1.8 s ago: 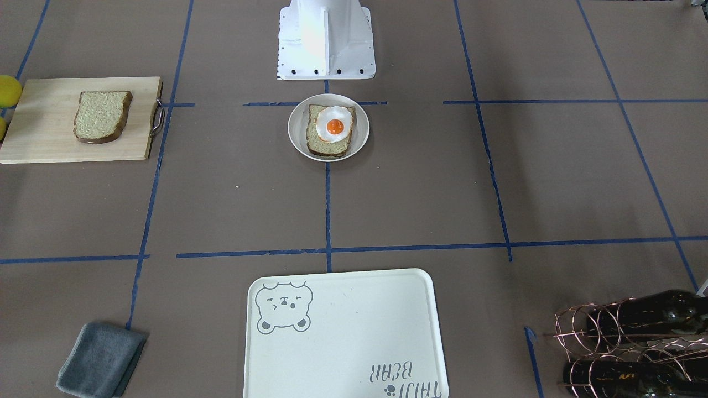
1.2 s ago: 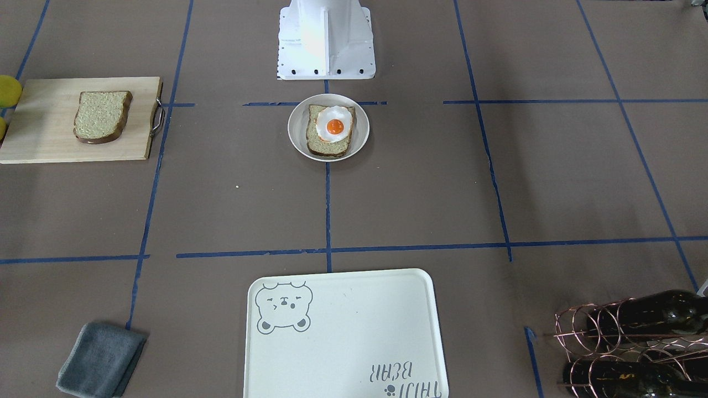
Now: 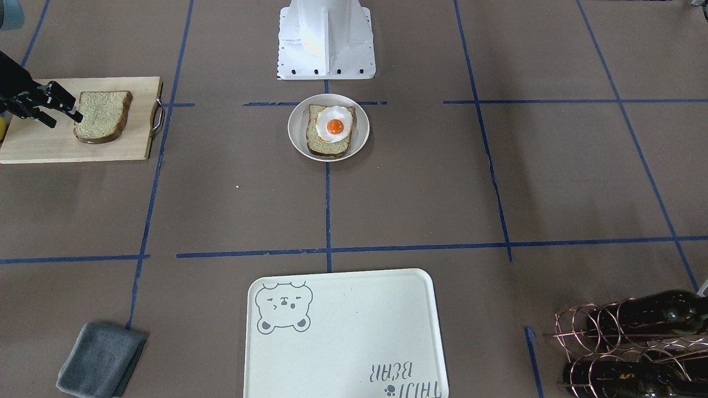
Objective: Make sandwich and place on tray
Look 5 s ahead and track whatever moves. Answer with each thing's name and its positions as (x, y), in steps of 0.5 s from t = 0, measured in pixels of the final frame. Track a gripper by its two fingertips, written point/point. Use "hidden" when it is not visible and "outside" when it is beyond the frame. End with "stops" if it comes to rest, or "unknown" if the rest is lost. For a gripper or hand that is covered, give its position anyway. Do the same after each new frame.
plain bread slice: (102, 116) (102, 116) (102, 116) (104, 114) (111, 108) (155, 108) (223, 113) (291, 118) (324, 122) (331, 124) (333, 125)
robot's right gripper: (81, 121)/(54, 126) (86, 121)/(61, 125) (88, 124)/(69, 127) (83, 125)/(79, 126) (89, 116)/(86, 117) (101, 105)/(100, 106) (183, 119)/(181, 120) (278, 122)/(277, 122) (311, 130)/(310, 131) (312, 131)/(311, 132) (307, 138)/(284, 145)

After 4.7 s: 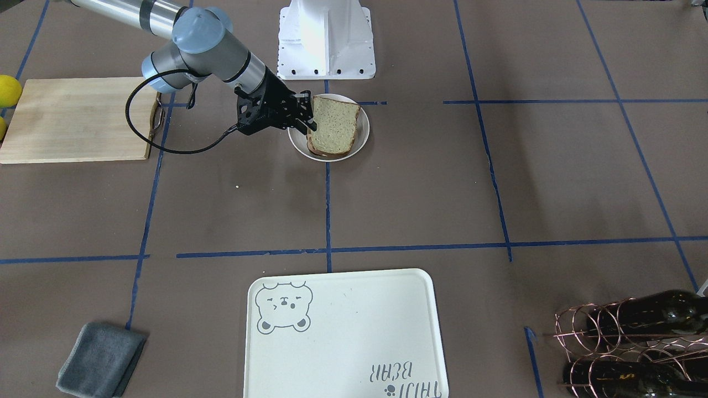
robot's left gripper: outside outside outside outside (620, 175)/(581, 152) (470, 151)/(436, 133) (397, 135)/(375, 128) (384, 140)/(364, 135) (374, 141)/(361, 137) (367, 143)/(361, 141) (362, 138)/(361, 138)
robot's right gripper: (313, 132)/(308, 134) (294, 146)/(264, 153) (215, 174)/(175, 179) (59, 179)/(9, 192) outside outside outside stops

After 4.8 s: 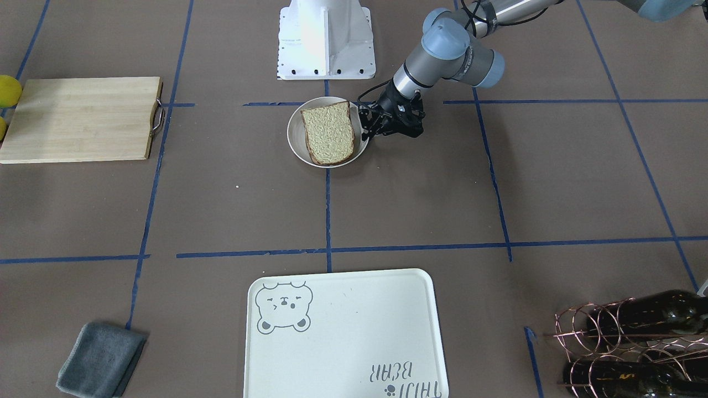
plain bread slice: (329, 134) (332, 147) (335, 179) (337, 244) (340, 310) (341, 338) (342, 340) stops
white round plate: (327, 132) (331, 145) (334, 176) (337, 239) (340, 302) (341, 329) (342, 331) stops
bread slice with fried egg: (329, 136) (332, 149) (335, 179) (338, 243) (341, 306) (342, 333) (343, 336) stops
robot's left gripper: (364, 140)/(362, 140) (365, 142)/(363, 141) (376, 177)/(374, 176) (376, 245)/(374, 245) (383, 304)/(381, 305) (393, 327)/(387, 327) (408, 326)/(372, 325) (447, 297)/(403, 291) (535, 233)/(490, 222) (680, 192)/(632, 177) outside

